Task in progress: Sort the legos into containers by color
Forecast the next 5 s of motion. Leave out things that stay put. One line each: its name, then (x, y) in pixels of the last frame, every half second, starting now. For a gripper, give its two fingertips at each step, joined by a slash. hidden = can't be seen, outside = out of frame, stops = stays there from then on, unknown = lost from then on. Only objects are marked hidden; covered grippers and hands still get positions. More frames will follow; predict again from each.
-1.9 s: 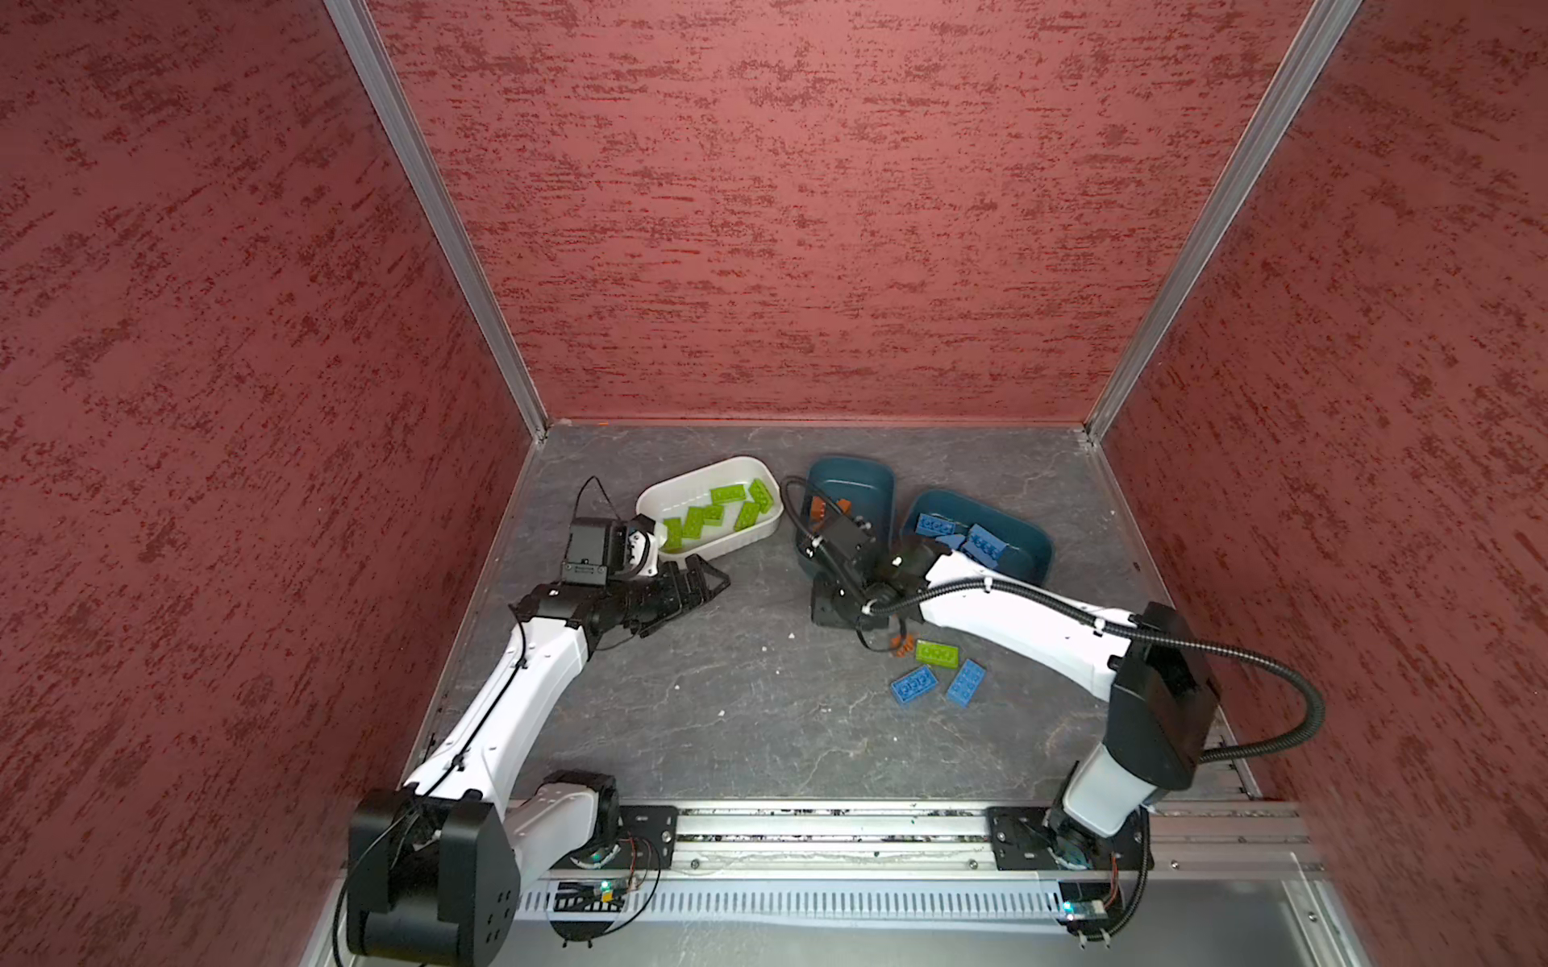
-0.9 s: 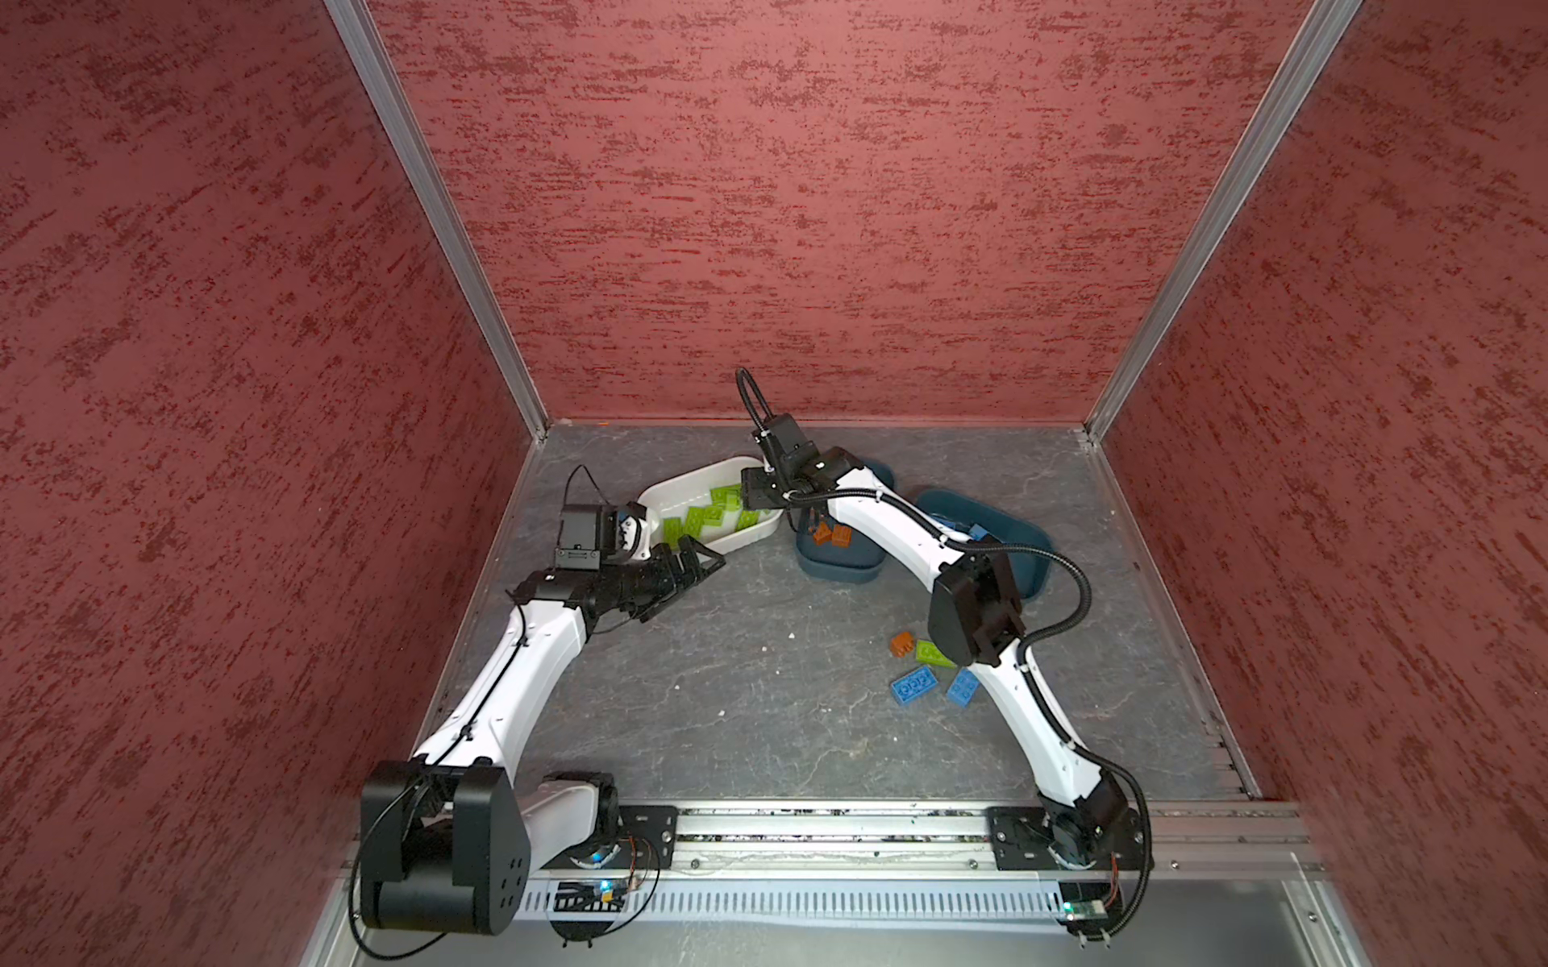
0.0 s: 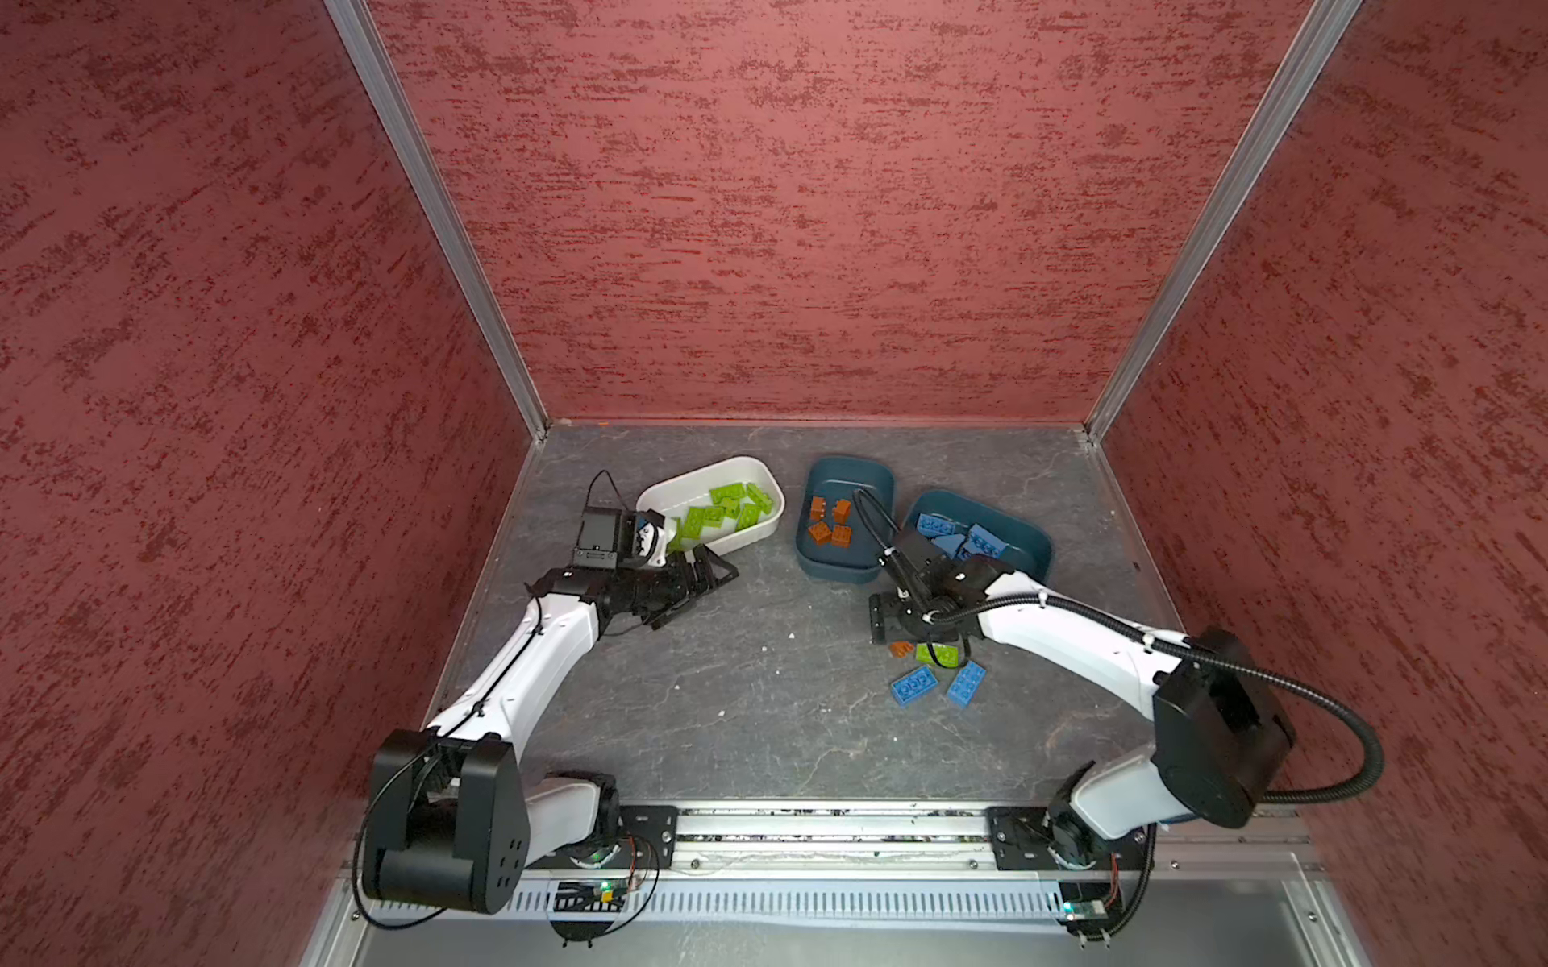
orange lego brick: (902, 643) hidden hidden hidden hidden hidden (861, 515) stops
robot's right gripper: (875, 626)/(920, 625) (880, 643)/(919, 657) (873, 632)/(905, 644) (890, 625)/(903, 628) (869, 519)/(882, 522) (855, 498)/(877, 502) (863, 546)/(906, 557) (886, 657)/(932, 689) (898, 673)/(928, 704) (911, 675)/(927, 687) (998, 568)/(1013, 582)

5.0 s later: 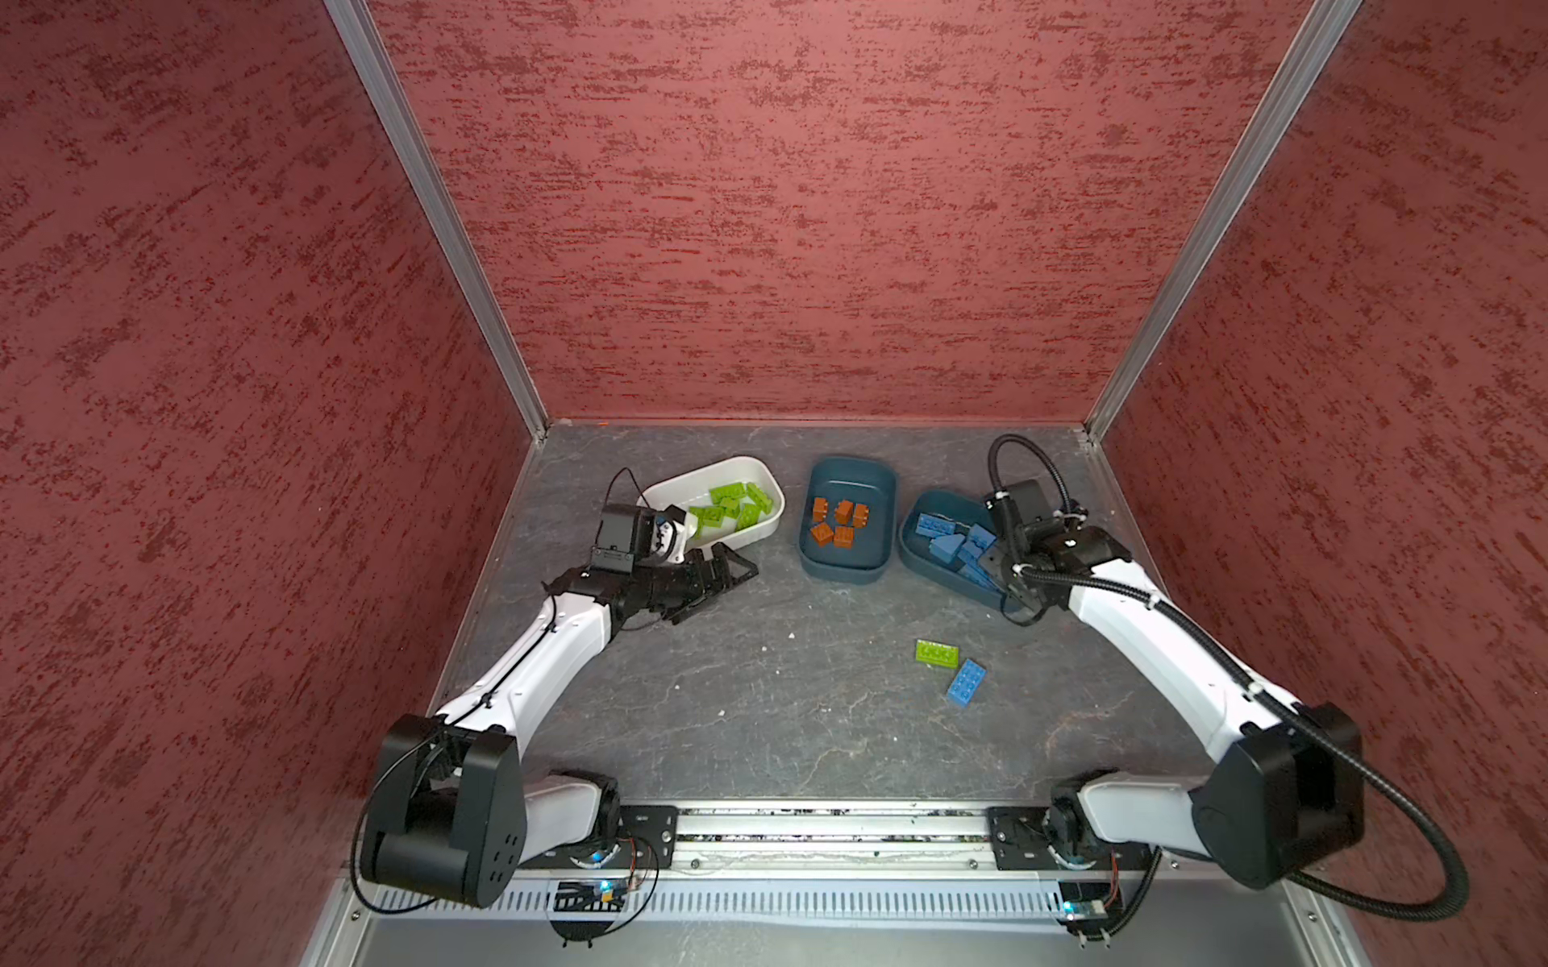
long green lego brick: (936, 653) (936, 653) (936, 653) (936, 653) (936, 653) (936, 653) (923, 639) (825, 555) (739, 499) (670, 527) (665, 529)
robot's left gripper: (719, 596)/(756, 571) (721, 597)/(759, 573) (719, 595)/(757, 570) (716, 590)/(755, 566) (715, 590)/(755, 565) (713, 589)/(752, 565) (706, 589)/(746, 565) (669, 588)/(709, 559) stops
robot's right gripper: (1004, 564)/(1020, 578) (1007, 561)/(1031, 574) (962, 554)/(1003, 563) (928, 623)/(958, 596) (934, 676)/(948, 640) (933, 675)/(941, 649) (922, 657)/(928, 642) (809, 559)/(817, 546) (731, 507)/(741, 497) (696, 499)/(715, 482) (761, 524)/(790, 498)

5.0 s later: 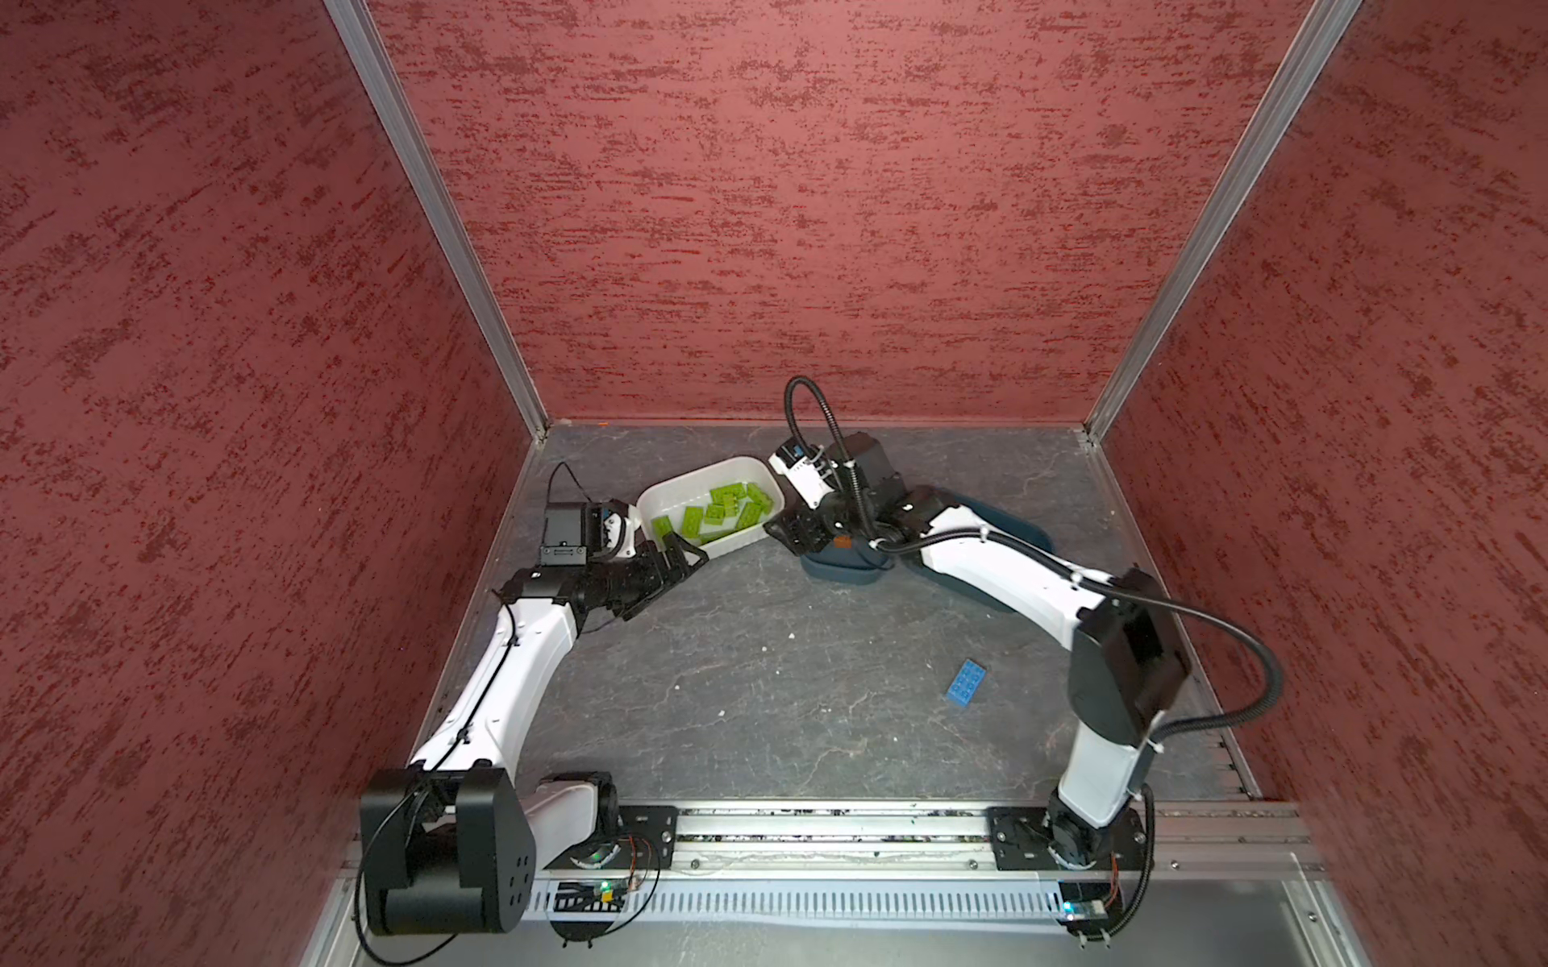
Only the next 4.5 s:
blue lego brick: (965, 682) (965, 682) (965, 682) (965, 682) hidden hidden (1003, 554) stops
robot's left gripper: (666, 587)/(707, 558) (691, 589)/(732, 563) (703, 589)/(743, 563) (703, 589)/(743, 563) (704, 589)/(745, 564) (712, 587)/(753, 562) (712, 588)/(752, 563) (637, 565)/(691, 545) (591, 572)/(649, 559) (612, 538)/(666, 537)
robot's right gripper: (769, 525)/(799, 499) (900, 607)/(950, 609) (948, 679)/(996, 700) (950, 678)/(981, 692) (973, 653)/(992, 662) (1016, 542)/(1031, 553) (1000, 536)/(1034, 555) (1025, 526)/(1083, 550) (1029, 552)/(1088, 569) (1010, 543)/(1067, 552)

